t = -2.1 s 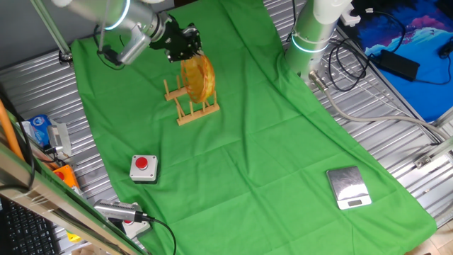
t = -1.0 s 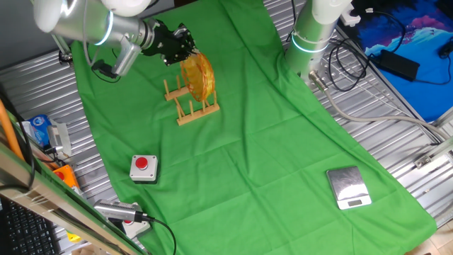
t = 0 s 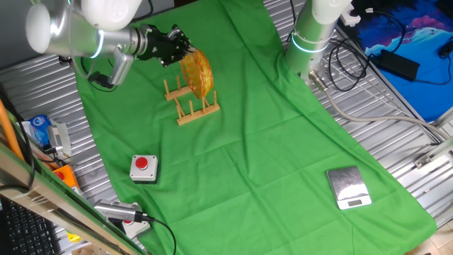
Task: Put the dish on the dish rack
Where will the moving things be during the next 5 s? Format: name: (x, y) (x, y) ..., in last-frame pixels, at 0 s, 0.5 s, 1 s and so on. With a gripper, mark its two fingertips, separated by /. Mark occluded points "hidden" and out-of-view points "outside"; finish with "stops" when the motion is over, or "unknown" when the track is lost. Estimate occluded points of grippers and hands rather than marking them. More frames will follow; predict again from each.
gripper: (193, 50)/(193, 50) (190, 51)/(190, 51) (188, 51)/(188, 52) (189, 51)/(188, 51) (190, 51)/(189, 51) (191, 51)/(190, 51) (193, 53)/(192, 53) (194, 56)/(194, 56) stops

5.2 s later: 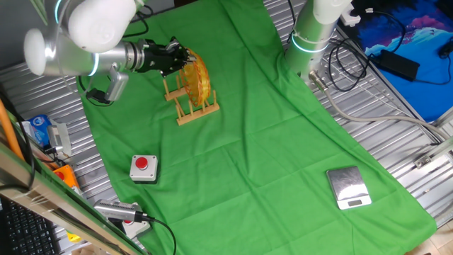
orange wicker dish: (195, 78) (197, 80) (223, 78) (224, 81) (226, 84) stops
gripper: (194, 59)/(193, 60) (196, 58)/(195, 60) (196, 57)/(193, 62) (197, 57)/(193, 61) (197, 57)/(194, 61) (197, 56)/(193, 61) (201, 56)/(197, 60) (203, 57)/(198, 61) (201, 60)/(196, 62) (197, 64)/(191, 64) (195, 61)/(189, 61)

